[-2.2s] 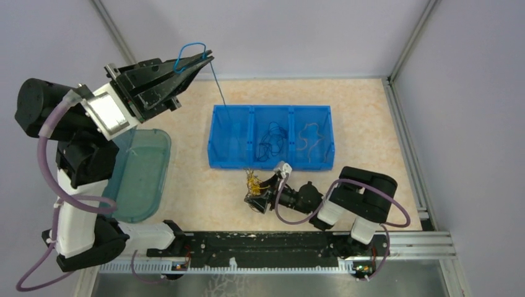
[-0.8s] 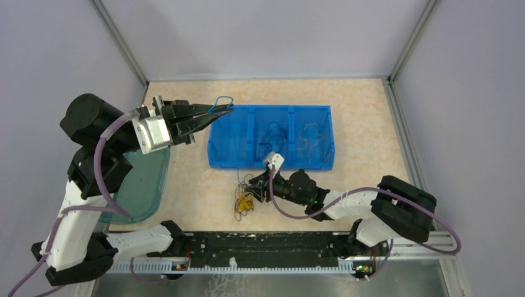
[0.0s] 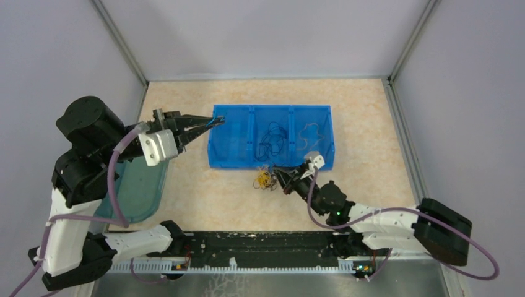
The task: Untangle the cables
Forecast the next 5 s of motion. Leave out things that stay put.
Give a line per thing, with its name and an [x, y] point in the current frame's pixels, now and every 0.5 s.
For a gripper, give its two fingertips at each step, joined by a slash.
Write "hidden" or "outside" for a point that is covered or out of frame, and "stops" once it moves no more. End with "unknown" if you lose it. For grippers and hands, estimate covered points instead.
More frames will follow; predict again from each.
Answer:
blue cable: [238, 148] [228, 138] [188, 120] [143, 101] [98, 83] [157, 82] [268, 88] [276, 98] [276, 113] [273, 131] [272, 143]
yellow cable: [263, 178] [284, 185] [266, 189] [248, 192] [229, 196] [238, 198] stops
dark brown cable: [266, 179] [285, 185] [280, 190] [275, 194] [269, 199] stops
dark brown cable: [264, 181] [283, 188] [275, 193] [266, 199] [257, 205] stops
robot's left gripper: [225, 118]/[225, 118] [182, 103]/[182, 103] [152, 110]/[152, 110] outside outside [155, 12]/[155, 12] [274, 60]/[274, 60] [285, 62]/[285, 62] [284, 87]/[284, 87] [269, 107]/[275, 127] [253, 110]/[259, 133]
robot's right gripper: [272, 167]/[273, 166] [294, 172]/[295, 172] [296, 176]/[296, 176] [293, 177]/[294, 177] [290, 186]/[292, 185] [273, 181]/[281, 174] [292, 165]/[304, 161] [306, 160]/[318, 158] [305, 161]/[317, 159] [300, 164]/[313, 161] [282, 180]/[294, 174]

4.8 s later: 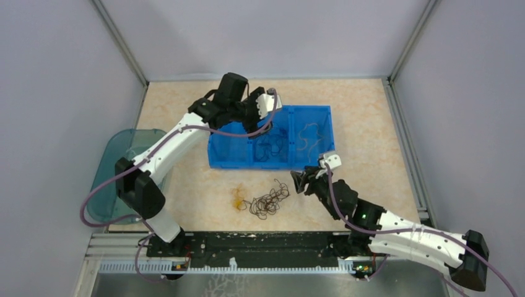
yellow cable: [239, 199] [239, 199] [239, 199] [240, 202] [242, 205] [239, 207] [235, 209] [235, 209] [237, 210] [243, 209] [247, 201]
dark brown cable: [270, 199] [268, 200] [267, 201] [264, 198] [260, 195] [260, 193] [259, 190] [256, 188] [256, 192] [258, 185] [248, 161]
robot's left gripper: [263, 109]/[268, 131] [243, 134]/[247, 159] [240, 153]/[241, 179] [246, 158]/[249, 182] [261, 168]/[261, 180] [262, 179]/[262, 179] [262, 174]/[262, 174] [262, 166]/[262, 166] [265, 148]/[265, 148] [260, 114]/[260, 114] [241, 69]/[241, 69]
robot's right gripper: [292, 171]/[304, 166] [275, 187]/[284, 182] [275, 183]/[276, 183] [261, 167]/[261, 166] [252, 166]/[252, 165] [248, 160]/[248, 159] [264, 176]/[269, 160] [246, 176]/[248, 165] [243, 186]/[244, 178] [251, 195]/[253, 188] [252, 198]/[256, 192]

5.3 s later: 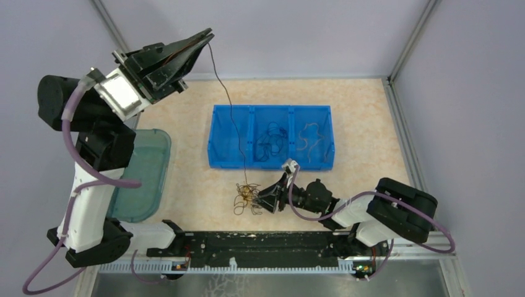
yellow cable: [248, 194] [252, 195] [257, 195] [259, 199] [257, 203] [259, 201] [258, 208] [258, 207] [258, 208] [252, 200] [250, 194]
dark brown cable: [238, 144] [238, 142] [238, 140] [233, 135] [219, 128] [214, 130] [226, 131] [226, 131] [226, 131] [236, 158] [245, 180]
dark brown cable: [246, 201] [247, 199] [248, 197] [250, 198] [252, 204] [253, 205] [254, 208] [254, 208] [254, 208] [249, 202] [249, 200]
robot's left gripper: [210, 30]/[210, 30] [216, 43]/[216, 43] [217, 45]/[217, 45] [194, 28]/[194, 28] outside outside [179, 21]/[179, 21] [169, 28]/[169, 28] [169, 28]/[169, 28] [191, 54]/[191, 54] [253, 149]/[253, 149]
robot's right gripper: [253, 199]/[258, 193] [251, 180]/[258, 164] [230, 169]/[239, 157] [243, 186]/[249, 180] [253, 201]/[260, 194] [253, 202]/[265, 189] [232, 188]/[242, 170] [237, 181]/[247, 168] [240, 187]/[248, 176] [238, 180]/[239, 180] [246, 180]/[247, 179]

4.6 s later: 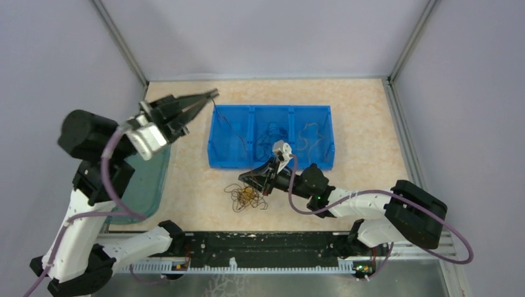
yellow cable: [249, 195] [251, 194] [256, 194] [256, 193] [256, 192] [257, 192] [266, 201] [274, 210] [278, 216] stops
dark brown cable: [242, 172] [246, 183] [253, 194] [253, 194] [253, 193] [253, 193] [255, 195] [257, 196] [253, 189] [247, 179] [246, 176]
dark brown cable: [247, 199] [250, 200] [256, 202] [256, 200] [257, 199] [258, 199] [263, 205] [268, 212] [272, 216] stops
robot's left gripper: [219, 91]/[219, 91] [255, 158]/[255, 158] [255, 168]/[253, 185] [252, 176]/[250, 194] [256, 179]/[255, 185] [255, 180]/[255, 180] [252, 167]/[252, 167] [252, 176]/[252, 176] [236, 133]/[236, 133] [227, 111]/[227, 111] [227, 109]/[227, 109]
robot's right gripper: [239, 176]/[239, 175] [247, 179]/[247, 178] [248, 175]/[248, 175] [248, 176]/[248, 176] [248, 174]/[248, 174] [245, 171]/[245, 167] [264, 178]/[263, 161] [259, 179]/[261, 167] [264, 195]/[271, 180] [253, 213]/[256, 199] [254, 223]/[254, 210]

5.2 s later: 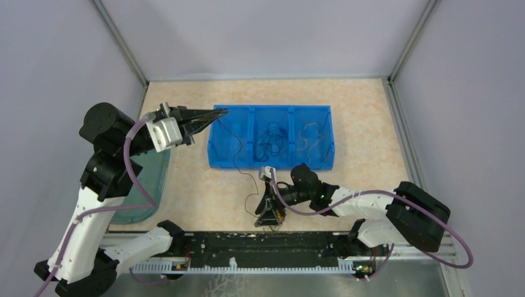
yellow cable: [279, 216] [273, 213] [269, 210] [268, 213] [268, 215] [267, 216] [264, 215] [259, 213] stops
dark brown cable: [246, 176] [249, 186] [253, 194] [253, 193] [253, 192] [251, 187] [248, 182] [244, 177] [242, 139] [217, 82] [231, 91]
dark brown cable: [273, 218] [265, 214] [259, 210] [259, 210] [258, 210] [254, 210] [247, 206] [239, 201] [242, 202] [247, 206] [248, 210]
robot's left gripper: [227, 109]/[227, 109] [237, 134]/[237, 135] [245, 185]/[244, 188] [243, 184]/[242, 187] [242, 185]/[241, 189] [240, 181]/[240, 181] [242, 163]/[242, 163] [242, 157]/[242, 157] [232, 114]/[232, 114] [198, 64]/[198, 64] [224, 76]/[224, 76]
robot's right gripper: [254, 224]/[254, 213] [252, 196]/[252, 196] [253, 192]/[253, 192] [248, 193]/[248, 193] [242, 192]/[242, 191] [244, 193]/[245, 184] [242, 190]/[244, 181] [231, 190]/[233, 183] [239, 196]/[241, 192] [248, 206]/[250, 202] [253, 198]/[255, 194]

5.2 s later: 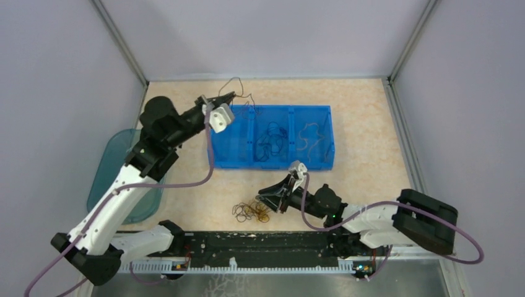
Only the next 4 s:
dark brown cable: [240, 100] [234, 128] [233, 137] stops
robot's left gripper: [234, 92]/[234, 92] [227, 111]/[227, 111] [235, 127]/[235, 127] [231, 118]/[238, 131] [231, 116]/[239, 137] [242, 192]/[237, 210] [238, 203]/[235, 218] [239, 202]/[238, 208] [236, 206]/[236, 206]
robot's right gripper: [256, 196]/[258, 191] [265, 194]/[268, 190] [268, 193]/[271, 189] [268, 192]/[271, 188] [266, 196]/[270, 190] [262, 201]/[267, 194] [264, 197]/[269, 190] stops

